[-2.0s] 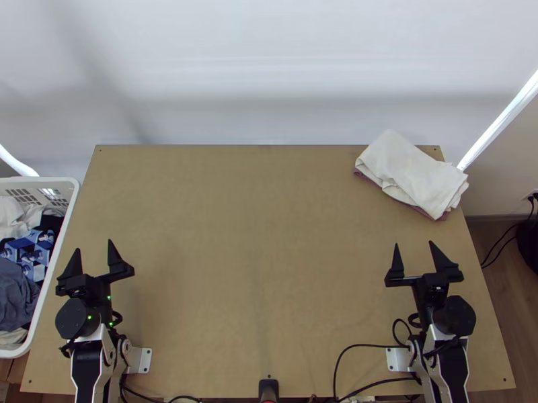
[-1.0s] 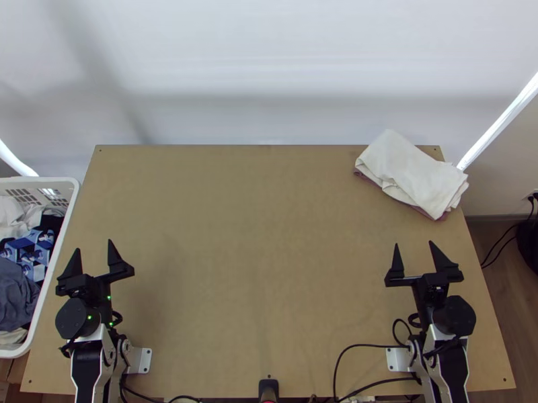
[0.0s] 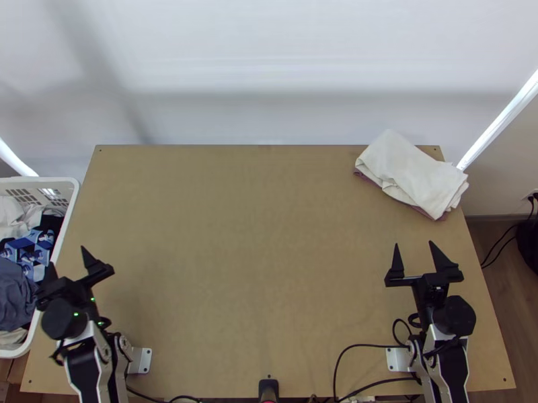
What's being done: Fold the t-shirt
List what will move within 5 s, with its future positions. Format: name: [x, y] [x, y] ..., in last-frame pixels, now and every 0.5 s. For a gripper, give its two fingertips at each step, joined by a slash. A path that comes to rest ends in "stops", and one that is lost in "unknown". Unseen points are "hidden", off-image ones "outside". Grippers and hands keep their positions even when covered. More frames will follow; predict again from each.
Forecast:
blue-grey t-shirt: [12, 296] [12, 296] [12, 296] [12, 296] [12, 296] [10, 290] [14, 256] [52, 195] [154, 181] [237, 223] [252, 254]
robot's left gripper: [68, 252]/[68, 252] [1, 226]/[1, 226] outside outside outside outside outside outside [109, 113]/[154, 119] [231, 205]/[264, 228] [220, 273]/[220, 273]

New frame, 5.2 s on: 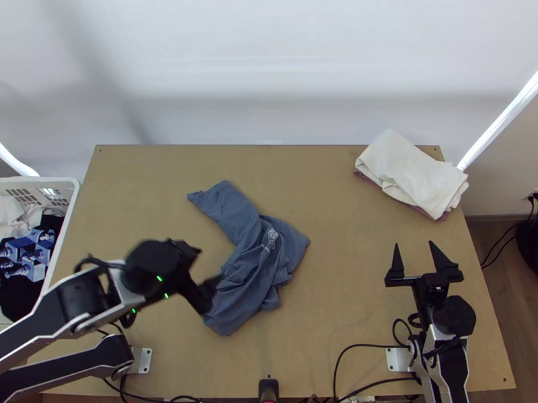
robot's left gripper: [215, 263]/[215, 263] [163, 214]/[163, 214] [134, 214]/[134, 214] [114, 212]/[114, 212] [107, 215]/[107, 215] [92, 222]/[92, 222] [83, 232]/[83, 232] [83, 235]/[83, 235] [84, 234]/[84, 234] [84, 229]/[84, 229] [88, 226]/[88, 226]
robot's right gripper: [414, 241]/[414, 241] [414, 241]/[414, 241] [414, 241]/[414, 241] [416, 239]/[416, 239] [343, 180]/[343, 180] [244, 168]/[244, 168] [231, 186]/[231, 186] [243, 200]/[243, 200] [247, 208]/[247, 208] [254, 217]/[254, 217] [287, 218]/[287, 218]

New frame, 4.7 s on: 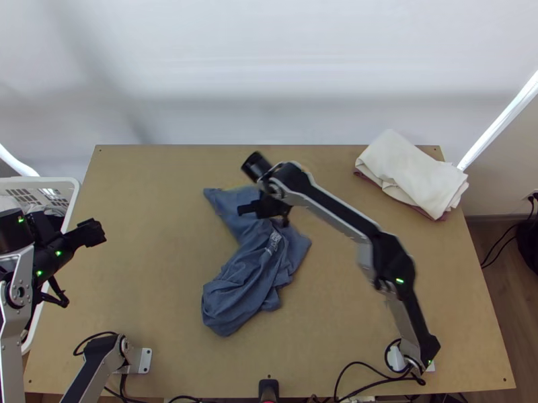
blue-grey t-shirt: [254, 259] [257, 264] [258, 265] [258, 265] [258, 265] [258, 265] [261, 261] [278, 239] [282, 232] [284, 228] [288, 207]
robot's left gripper: [85, 228]/[85, 228] [89, 224]/[89, 224] [94, 218]/[94, 218] [88, 208]/[88, 208] [90, 208]/[90, 208] [90, 210]/[90, 210] [90, 211]/[90, 211] [140, 217]/[140, 217] [207, 234]/[207, 234] [233, 255]/[233, 255] [222, 217]/[222, 217]
robot's right gripper: [263, 213]/[263, 213] [297, 236]/[297, 236] [309, 220]/[309, 220] [328, 202]/[328, 202] [312, 220]/[312, 220] [301, 215]/[301, 215] [310, 211]/[310, 211] [328, 125]/[328, 125] [335, 122]/[335, 122] [336, 115]/[336, 115] [345, 91]/[345, 91]

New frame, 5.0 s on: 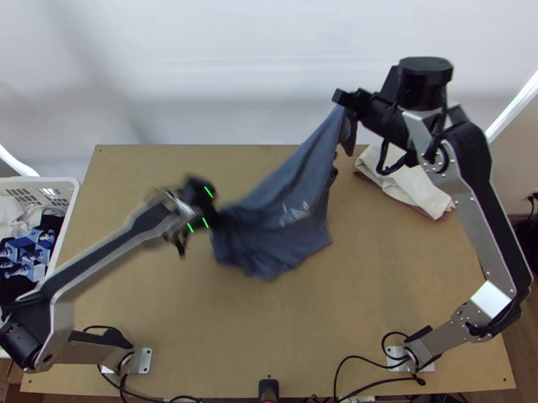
blue-grey t-shirt: [288, 207] [235, 128] [273, 195] [286, 225] [284, 229] [284, 230] [284, 230] [284, 230] [276, 215] [261, 190] [248, 150]
robot's left gripper: [222, 217]/[222, 217] [170, 149]/[170, 149] [231, 280]/[231, 280] [225, 272]/[225, 272] [223, 238]/[223, 238] [237, 217]/[237, 217] [245, 211]/[245, 211] [254, 205]/[254, 205] [257, 209]/[257, 209] [190, 134]/[190, 134] [67, 102]/[100, 88]
robot's right gripper: [345, 91]/[345, 91] [361, 63]/[361, 63] [356, 74]/[356, 74] [359, 78]/[359, 78] [356, 109]/[356, 109] [356, 110]/[356, 110] [354, 107]/[354, 107] [353, 106]/[353, 106] [352, 104]/[352, 104] [365, 107]/[365, 107] [401, 85]/[401, 85]

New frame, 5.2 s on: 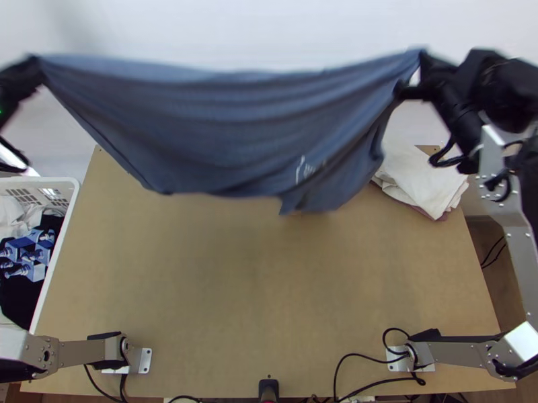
blue-grey t-shirt: [244, 130] [231, 92] [244, 94] [255, 113] [256, 222] [261, 284] [267, 282] [265, 230] stops
robot's left gripper: [18, 64]/[55, 46] outside outside outside outside [93, 221]/[124, 212] [128, 196]/[146, 189] [139, 159]/[147, 155] [129, 143]/[129, 143] [117, 181]/[117, 181] [119, 193]/[119, 193]
robot's right gripper: [423, 47]/[423, 47] outside outside outside outside [402, 219]/[402, 219] [359, 170]/[385, 180] [364, 146]/[364, 146] [390, 132]/[390, 132] [393, 221]/[393, 221] [380, 263]/[380, 263]

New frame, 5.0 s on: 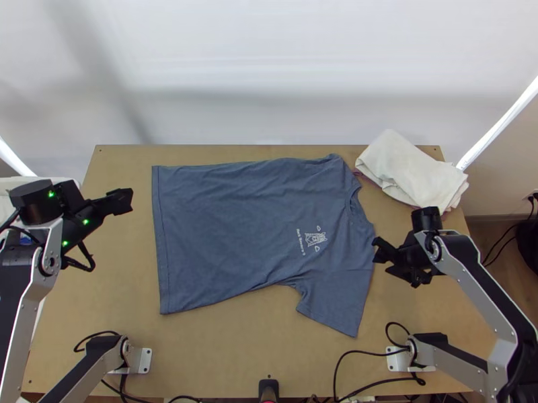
blue-grey t-shirt: [265, 234] [265, 234] [265, 234] [265, 234] [265, 234] [266, 233] [266, 212] [265, 147] [263, 123] [260, 128] [258, 214]
robot's left gripper: [119, 193]/[119, 193] [132, 214]/[132, 214] [155, 296]/[155, 296] [157, 309]/[157, 309] [160, 312]/[160, 312] [168, 304]/[168, 304] [156, 233]/[156, 233] [95, 130]/[133, 126] outside/[37, 12] outside [13, 174]/[60, 168]
robot's right gripper: [380, 263]/[380, 263] [369, 267]/[369, 267] [368, 262]/[368, 262] [369, 262]/[369, 262] [369, 261]/[369, 261] [370, 260]/[370, 260] [389, 209]/[389, 209] [419, 94]/[419, 94] outside outside [460, 166]/[502, 165]

